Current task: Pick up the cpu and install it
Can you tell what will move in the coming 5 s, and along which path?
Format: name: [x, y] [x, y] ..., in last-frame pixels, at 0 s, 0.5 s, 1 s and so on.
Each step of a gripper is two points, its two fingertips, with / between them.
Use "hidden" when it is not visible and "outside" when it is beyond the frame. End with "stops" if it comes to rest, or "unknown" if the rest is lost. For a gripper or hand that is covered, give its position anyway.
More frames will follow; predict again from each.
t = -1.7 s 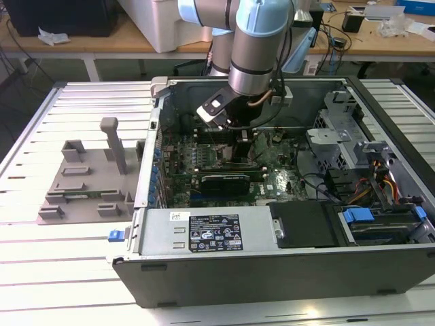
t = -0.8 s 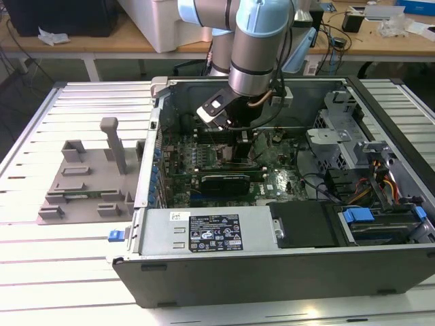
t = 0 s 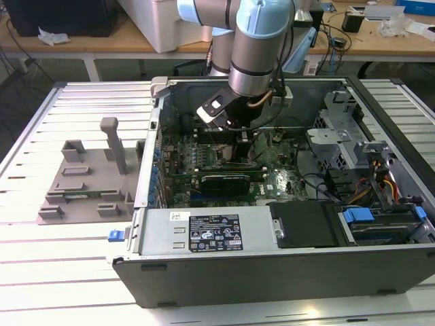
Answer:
gripper: [235, 161]/[232, 145] [235, 162]/[232, 146] [235, 163]/[232, 147] [235, 161]/[233, 145] [235, 156]/[233, 140] [234, 152]/[233, 146] [234, 149]/[233, 149] [233, 154]/[233, 154] [237, 151]/[237, 151] [245, 141]/[245, 141] [258, 138]/[258, 138]

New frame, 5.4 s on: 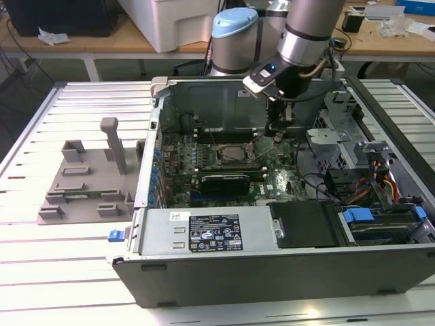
metal socket load plate: [259, 145] [259, 145] [259, 145] [259, 145] [258, 144] [256, 143] [253, 142] [248, 141] [244, 144] [240, 147] [236, 150]
gripper: [268, 135]/[268, 135] [276, 133]/[276, 133] [283, 133]/[283, 133] [280, 137]/[279, 137] [274, 138]/[274, 138] [271, 139]/[271, 139] [265, 139]/[265, 139] [256, 139]/[256, 139] [248, 140]/[248, 139] [234, 143]/[234, 143] [221, 150]/[221, 150]

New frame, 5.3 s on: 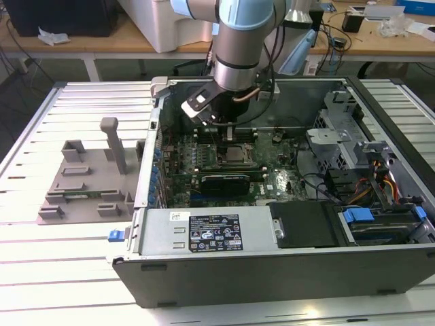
gripper: [221, 151]/[221, 151] [219, 152]/[219, 151] [222, 152]/[221, 152] [230, 149]/[230, 149] [235, 141]/[235, 141] [237, 127]/[237, 127] stops

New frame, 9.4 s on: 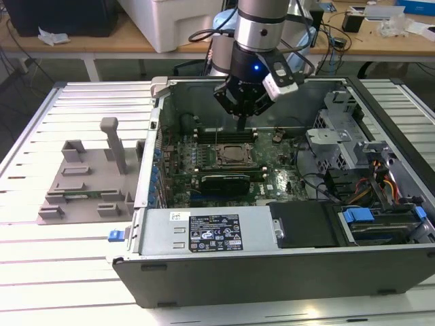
thin metal socket lever: [216, 134] [216, 134] [218, 134] [224, 136] [230, 138] [230, 138] [230, 138] [230, 138] [230, 139] [231, 141] [232, 143]
gripper: [240, 128]/[240, 128] [230, 128]/[230, 128] [213, 127]/[213, 127] [209, 123]/[209, 123] [223, 123]/[223, 123] [229, 127]/[228, 127] [226, 132]/[226, 132] [224, 136]/[224, 136] [227, 136]/[226, 136] [233, 138]/[233, 138] [234, 141]/[234, 141]

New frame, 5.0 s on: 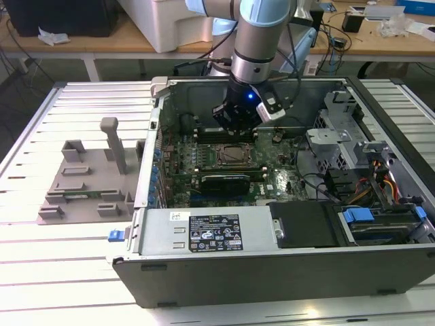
gripper: [234, 141]/[234, 141] [235, 141]/[234, 141] [235, 140]/[234, 140] [235, 137]/[235, 137] [236, 127]/[236, 127] [237, 118]/[237, 118] [226, 122]/[226, 122] [226, 130]/[225, 130] [229, 137]/[228, 137] [233, 140]/[233, 140] [235, 141]/[235, 141]

